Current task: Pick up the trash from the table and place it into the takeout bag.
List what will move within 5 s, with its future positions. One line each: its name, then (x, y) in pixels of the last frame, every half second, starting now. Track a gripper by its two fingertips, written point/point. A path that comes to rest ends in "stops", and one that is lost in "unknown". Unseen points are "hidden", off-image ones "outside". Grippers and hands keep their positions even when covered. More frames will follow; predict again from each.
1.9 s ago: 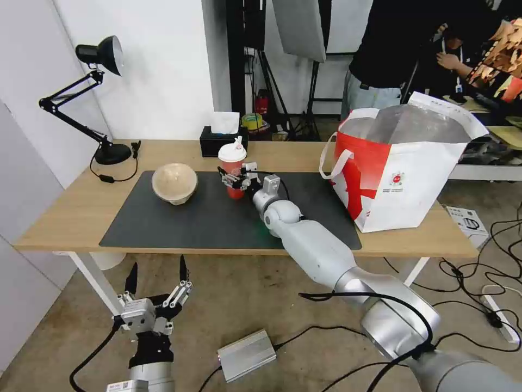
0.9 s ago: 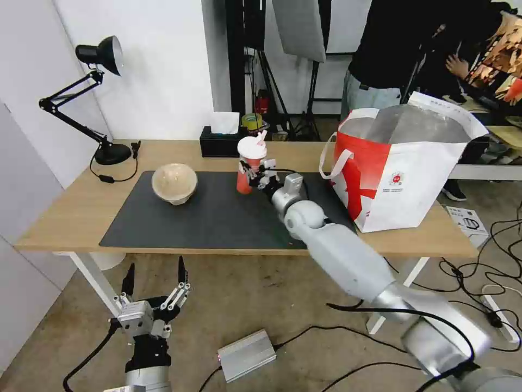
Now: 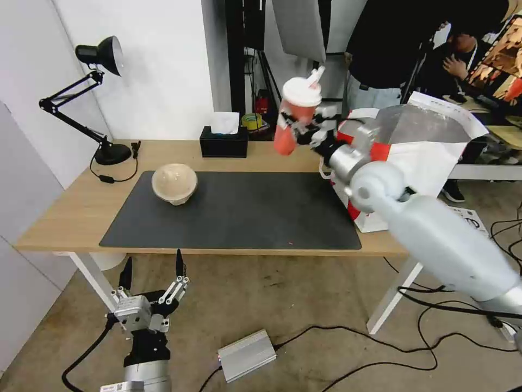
red drink cup with white lid: (295, 114) (332, 88) (362, 77) (393, 78) (405, 98) (402, 105) (395, 112) (397, 122) (401, 128) (405, 134) (401, 145)
robot's right gripper: (289, 111)/(286, 111) (320, 87)/(318, 88) (350, 76)/(347, 76) (385, 80)/(382, 80) (401, 97)/(398, 97) (395, 100)/(392, 101) (390, 109)/(387, 110) (393, 117)/(390, 118) (396, 125)/(393, 126) (405, 124)/(393, 128) (416, 122)/(387, 134)

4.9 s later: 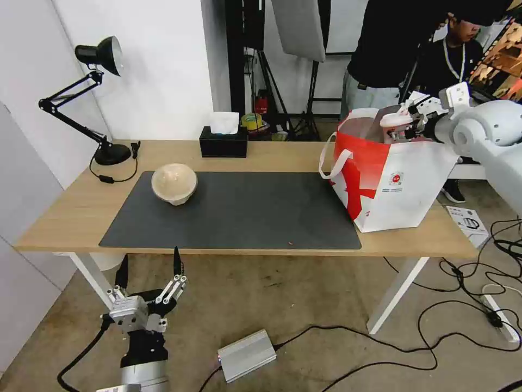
robot's right gripper: (414, 122)/(388, 132) (421, 120)/(388, 134) (424, 119)/(390, 133) (424, 105)/(388, 115) (429, 72)/(385, 77) (431, 83)/(381, 83) (401, 130)/(353, 130) (393, 188)/(346, 188) (389, 215)/(343, 214) (377, 251)/(334, 251) (379, 256)/(335, 257)

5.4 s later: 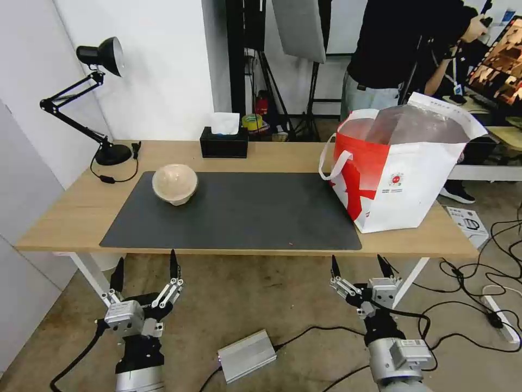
robot's left gripper: (121, 262)/(174, 253) (118, 259)/(170, 248) (112, 252)/(152, 231) (132, 236)/(155, 210) (148, 225)/(164, 196) (150, 211)/(163, 180) (147, 218)/(160, 188) (149, 215)/(162, 185) (160, 206)/(172, 178) (163, 210)/(176, 182) (167, 210)/(179, 183)

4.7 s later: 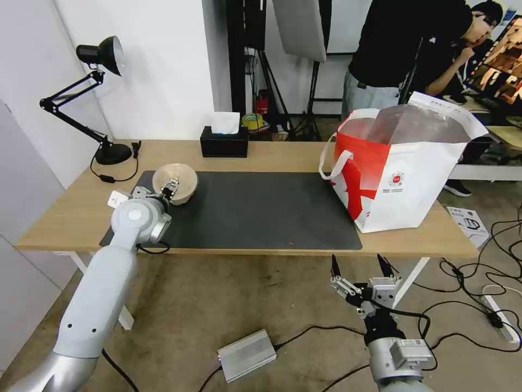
beige disposable bowl: (175, 184) (175, 184) (175, 184) (176, 182) (181, 179) (187, 172) (193, 162) (198, 153) (216, 115) (252, 90) (292, 78)
robot's left gripper: (164, 210)/(177, 183) (168, 209)/(180, 183) (172, 207)/(184, 181) (177, 203)/(188, 181) (178, 196)/(182, 189) (179, 194)/(179, 194) (183, 189)/(183, 189) (191, 168)/(191, 168) (206, 134)/(206, 134) (240, 112)/(240, 112) (284, 90)/(284, 90)

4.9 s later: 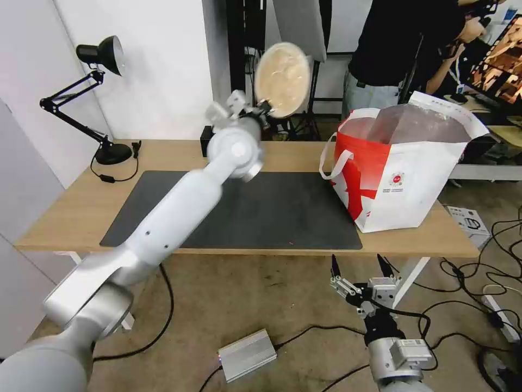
beige disposable bowl: (282, 80) (333, 68) (374, 66) (387, 84) (383, 101) (381, 107) (383, 114) (381, 119) (374, 130) hidden hidden
robot's left gripper: (273, 98)/(273, 98) (308, 80)/(308, 80) (356, 84)/(357, 84) (361, 103)/(361, 103) (352, 111)/(352, 111) (350, 114)/(350, 114) (354, 118)/(354, 118) (353, 122)/(353, 122) (348, 129)/(349, 129) (349, 124)/(358, 130) (348, 108)/(373, 124)

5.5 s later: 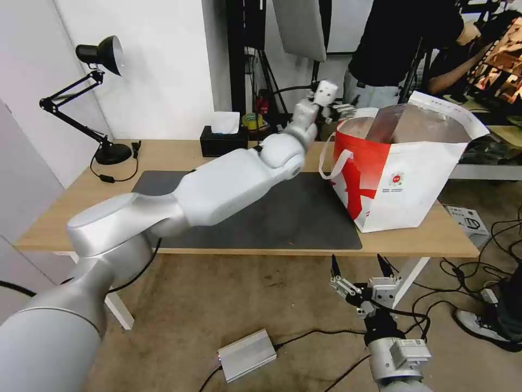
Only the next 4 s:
robot's left gripper: (323, 81)/(357, 97) (297, 101)/(331, 116) (273, 121)/(309, 134) (238, 135)/(277, 144) (171, 170)/(213, 174) (147, 220)/(193, 219) (142, 246)/(189, 245) (150, 250)/(196, 248) (149, 254)/(195, 252)

